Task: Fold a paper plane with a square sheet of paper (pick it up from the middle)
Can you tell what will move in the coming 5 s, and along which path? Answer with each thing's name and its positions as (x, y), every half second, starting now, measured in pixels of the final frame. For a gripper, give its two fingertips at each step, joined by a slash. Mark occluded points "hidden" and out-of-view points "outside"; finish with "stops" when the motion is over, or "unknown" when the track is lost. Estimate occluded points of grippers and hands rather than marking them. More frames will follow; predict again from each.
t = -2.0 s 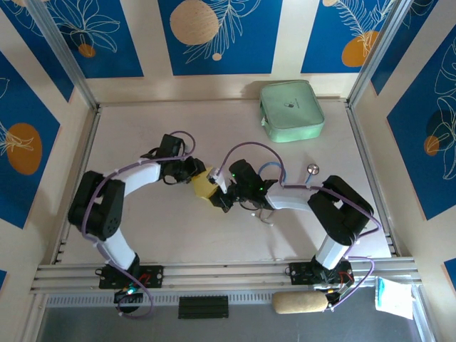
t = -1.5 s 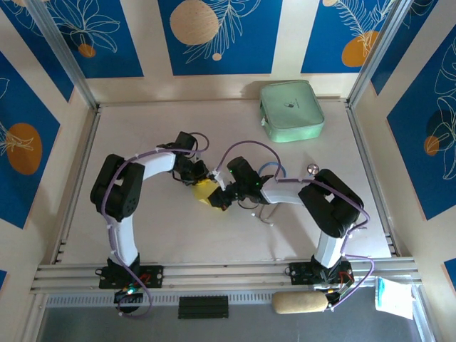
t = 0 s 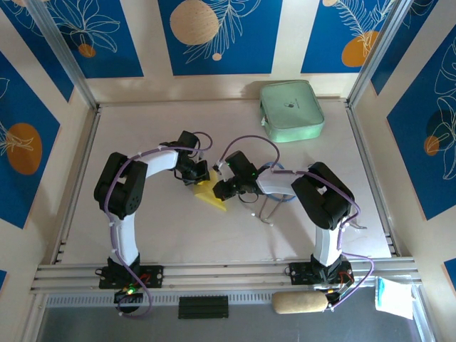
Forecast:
robot's left gripper: (208, 182)/(208, 182) (209, 182)/(209, 182) (208, 182)/(210, 182) (200, 176)/(206, 172) (205, 192)/(208, 189) (209, 192)/(210, 191) (208, 195)/(209, 193) (206, 194)/(207, 192) (199, 180)/(201, 178) (200, 182)/(201, 181) (201, 182)/(202, 182)

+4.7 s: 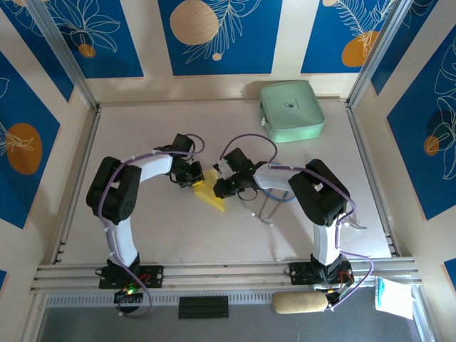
robot's left gripper: (200, 182)/(202, 182) (201, 182)/(202, 182) (199, 172)/(203, 170) (206, 192)/(208, 191) (209, 196)/(211, 194) (208, 199)/(209, 198) stops
robot's right gripper: (217, 193)/(217, 193) (217, 193)/(217, 193) (218, 195)/(218, 195) (218, 194)/(218, 194) (217, 194)/(217, 194) (217, 194)/(217, 194) (217, 194)/(217, 194) (217, 180)/(222, 181) (217, 195)/(219, 195) (217, 206)/(218, 206) (220, 206)/(220, 206)

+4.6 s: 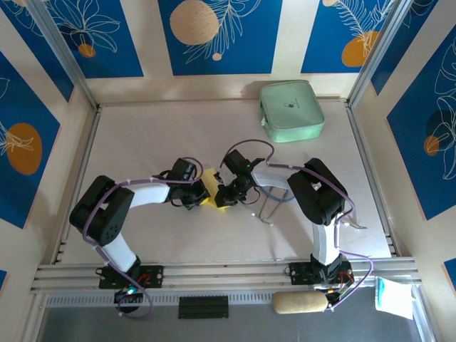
robot's left gripper: (208, 199)/(209, 199) (208, 199)/(209, 199) (208, 199)/(209, 198) (209, 196)/(210, 195) (215, 197)/(215, 197) (212, 202)/(212, 202) (205, 199)/(205, 199) (188, 197)/(188, 196) (204, 191)/(204, 191) (205, 199)/(205, 199) (205, 198)/(205, 198)

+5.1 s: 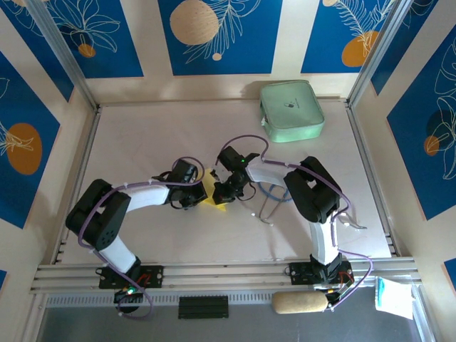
robot's left gripper: (205, 198)/(205, 198) (204, 198)/(204, 198) (204, 198)/(204, 198) (204, 198)/(204, 198) (205, 198)/(206, 197) (212, 196)/(213, 196) (210, 199)/(211, 199) (211, 199)/(211, 199) (211, 198)/(211, 198) (191, 191)/(193, 190) (179, 179)/(186, 174)
robot's right gripper: (217, 204)/(217, 204) (219, 206)/(219, 206) (227, 211)/(227, 211) (218, 203)/(218, 203) (220, 208)/(220, 208) (220, 209)/(220, 209) (221, 210)/(221, 210) (226, 203)/(226, 203) (221, 206)/(221, 206) (220, 205)/(221, 205) (212, 189)/(214, 189)

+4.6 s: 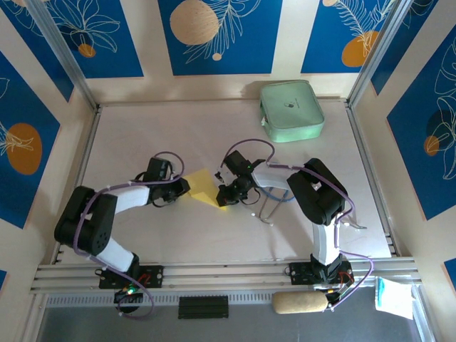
robot's left gripper: (186, 190)/(189, 188) (179, 184)/(186, 178) (189, 197)/(193, 192) (193, 198)/(197, 193) (196, 195)/(199, 192) (200, 190)/(200, 190) stops
robot's right gripper: (221, 205)/(221, 205) (211, 189)/(213, 188) (213, 192)/(215, 192) (214, 193)/(216, 193) (215, 192)/(217, 192) (214, 189)/(217, 188) (223, 190)/(229, 187) (214, 198)/(220, 193) (213, 198)/(219, 192) (217, 197)/(223, 191) (212, 197)/(218, 190)

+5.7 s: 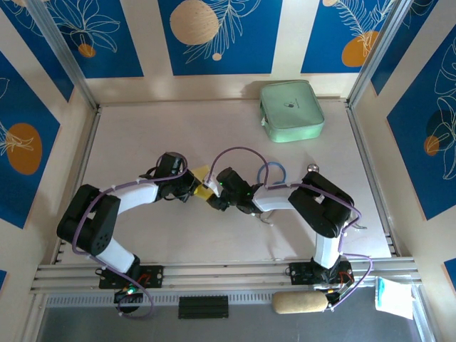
robot's left gripper: (200, 187)/(200, 186) (194, 186)/(198, 180) (181, 187)/(186, 178) (194, 194)/(198, 189) (199, 192)/(203, 187) (198, 194)/(203, 188) (199, 195)/(204, 188) (199, 195)/(204, 188) (197, 187)/(203, 180) (205, 191)/(210, 185) (205, 194)/(210, 188)

